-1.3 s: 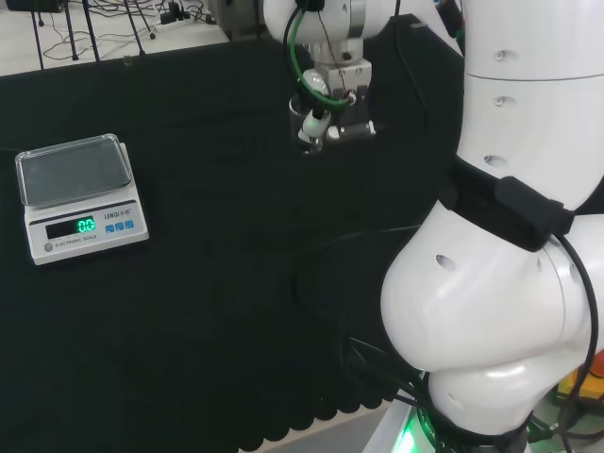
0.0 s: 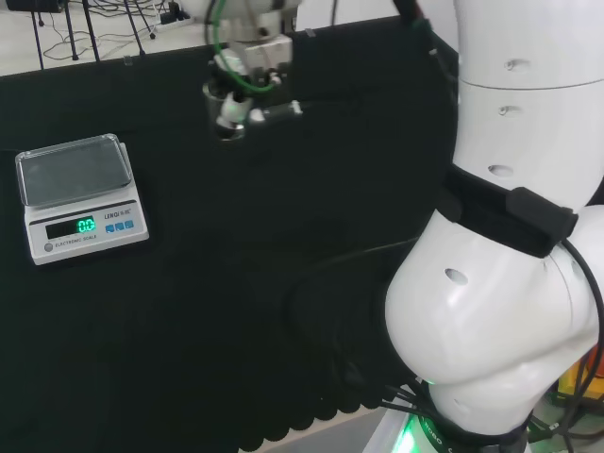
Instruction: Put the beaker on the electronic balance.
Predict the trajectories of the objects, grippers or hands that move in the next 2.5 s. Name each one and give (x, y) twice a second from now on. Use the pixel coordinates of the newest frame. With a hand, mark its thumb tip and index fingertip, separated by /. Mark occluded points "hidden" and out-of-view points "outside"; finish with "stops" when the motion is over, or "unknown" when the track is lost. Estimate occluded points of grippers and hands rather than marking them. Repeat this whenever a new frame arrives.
clear glass beaker: (226, 110) (138, 126) (92, 145) (75, 153) stops
five-fingered robot hand: (224, 129)/(216, 92) (139, 148)/(125, 106) (93, 168)/(78, 126) (75, 173)/(59, 132) (73, 175)/(58, 135) (73, 177)/(58, 137)

